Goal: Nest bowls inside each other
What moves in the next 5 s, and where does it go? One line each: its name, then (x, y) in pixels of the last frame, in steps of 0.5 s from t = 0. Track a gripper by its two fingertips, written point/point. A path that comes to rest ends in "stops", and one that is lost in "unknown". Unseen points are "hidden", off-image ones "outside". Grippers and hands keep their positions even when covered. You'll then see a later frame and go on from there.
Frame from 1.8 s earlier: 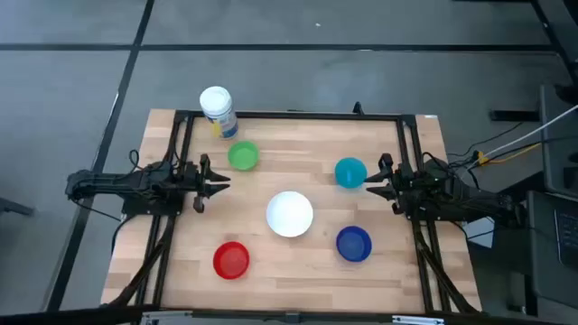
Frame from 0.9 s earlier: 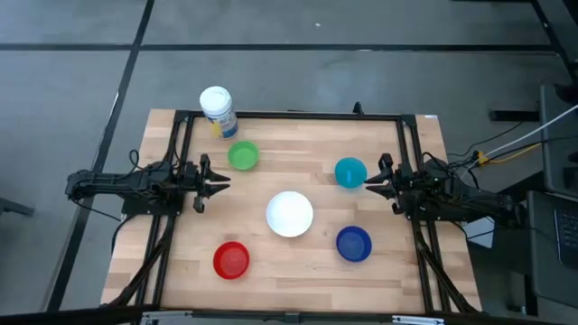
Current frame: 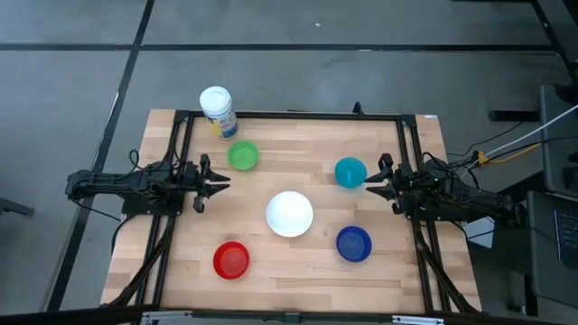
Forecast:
robot's left gripper: (231, 181)/(230, 186) (230, 180)/(230, 185) (231, 184)/(230, 189) (231, 180)/(231, 185) (231, 166)/(232, 171) (230, 159)/(232, 164) (237, 155)/(238, 159) (244, 158)/(245, 163) (248, 159)/(249, 164) stops
robot's right gripper: (366, 189)/(364, 181) (366, 189)/(364, 181) (365, 182)/(364, 173) (369, 160)/(369, 155) (383, 143)/(385, 138) (379, 136)/(383, 132) (351, 142)/(355, 135) (355, 157)/(359, 147) (359, 156)/(364, 147) (357, 163)/(362, 155) (356, 160)/(362, 152)

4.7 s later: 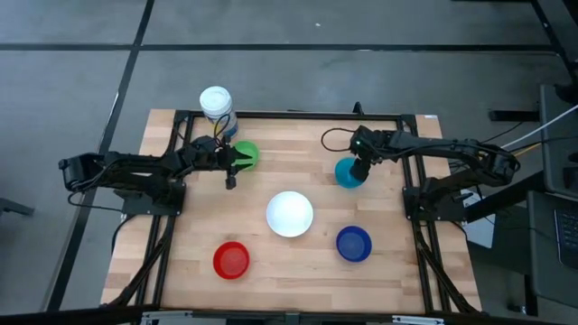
light blue bowl: (350, 172) (343, 168) (335, 163) (326, 163) (310, 182) (295, 200) (295, 205) (295, 210) (293, 216) stops
robot's right gripper: (358, 163)/(363, 155) (355, 162)/(360, 155) (348, 153)/(349, 152) (325, 146)/(325, 146) (308, 167)/(308, 167) (295, 187)/(295, 187) (295, 194)/(295, 194) (294, 197)/(294, 197) (292, 201)/(292, 197) (298, 205)/(299, 195) (318, 203)/(321, 192)

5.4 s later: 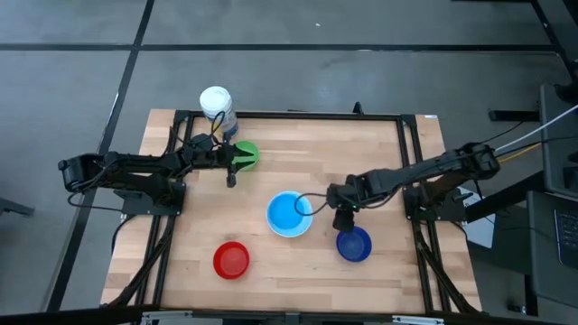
dark blue bowl: (354, 244) (354, 244) (354, 244) (354, 244) (354, 244) (335, 235) (318, 213) (306, 206) (295, 202) (291, 203) (289, 206)
robot's right gripper: (338, 215)/(342, 205) (349, 221)/(353, 211) (349, 230)/(353, 220) (347, 231)/(351, 222) (346, 234)/(349, 224) (337, 222)/(337, 222) (318, 198)/(318, 197) (307, 180)/(307, 180) (294, 186)/(294, 186) (290, 190)/(290, 190) (288, 191)/(288, 191)

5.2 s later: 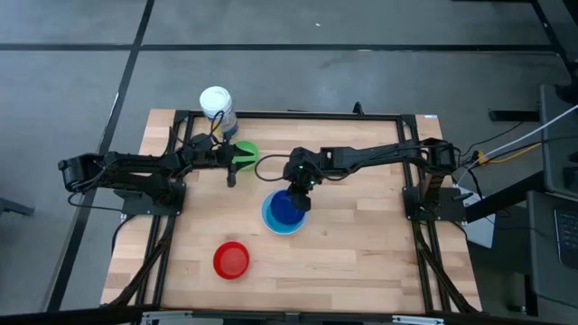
green bowl: (244, 155) (244, 155) (244, 155) (244, 155) (244, 155) (244, 155) (244, 155) (243, 155) (239, 155) (254, 168) (269, 180)
robot's left gripper: (255, 155)/(256, 161) (255, 155)/(256, 162) (255, 155)/(256, 162) (255, 157)/(256, 163) (259, 168)/(257, 175) (250, 166)/(250, 172) (240, 161)/(240, 167) (240, 165)/(241, 170) (241, 169)/(242, 170) (256, 168)/(256, 168) (269, 190)/(269, 190)
robot's right gripper: (287, 193)/(287, 193) (287, 194)/(287, 194) (286, 199)/(286, 190) (289, 187)/(290, 176) (315, 182)/(320, 169) (320, 187)/(325, 175) (319, 189)/(324, 177) (319, 190)/(324, 179) (319, 191)/(324, 179) (321, 188)/(325, 178) (329, 190)/(334, 179)

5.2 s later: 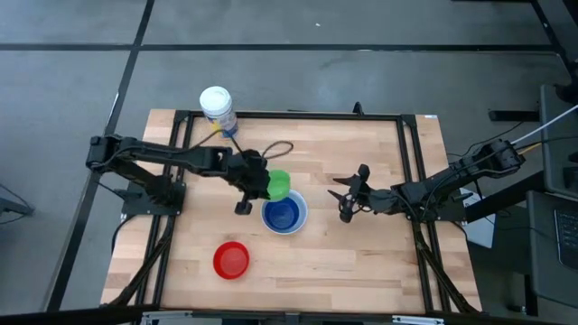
white bowl: (284, 211) (291, 227) (294, 238) (294, 238) (294, 238) (293, 236) (292, 231) (291, 226) stops
dark blue bowl: (282, 213) (287, 228) (290, 238) (290, 238) (290, 238) (290, 236) (290, 230) (290, 224) hidden hidden hidden
green bowl: (275, 185) (282, 198) (285, 207) (288, 226) (290, 237) (291, 235) (291, 228) (292, 221) stops
robot's left gripper: (270, 198)/(270, 198) (274, 214)/(274, 214) (277, 221)/(277, 221) (279, 237)/(279, 237) (279, 250)/(279, 250) (281, 247)/(281, 247) (281, 237)/(281, 237) (285, 228)/(280, 233) (276, 221)/(272, 227) (257, 223)/(253, 230) (246, 234)/(243, 241)

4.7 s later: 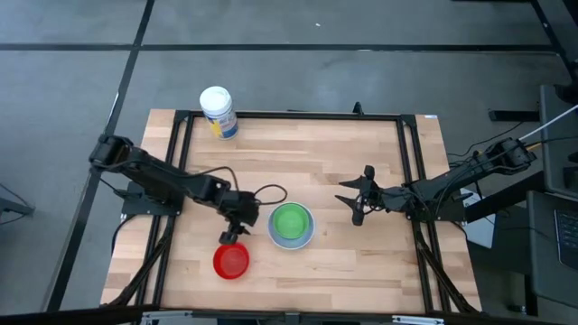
red bowl: (231, 260) (231, 260) (231, 260) (231, 260) (231, 259) (227, 257) (239, 244) (254, 213) (266, 211) (279, 212) (284, 213)
robot's left gripper: (252, 227)/(250, 234) (241, 235)/(238, 244) (236, 236)/(234, 244) (237, 237)/(234, 245) (236, 238)/(234, 245) (236, 242)/(235, 243) (246, 229)/(246, 229) (262, 194)/(262, 194) (275, 194)/(275, 194) (290, 197)/(290, 197) (296, 200)/(296, 200)
robot's right gripper: (335, 196)/(339, 184) (333, 196)/(337, 186) (328, 200)/(331, 189) (328, 200)/(330, 190) stops

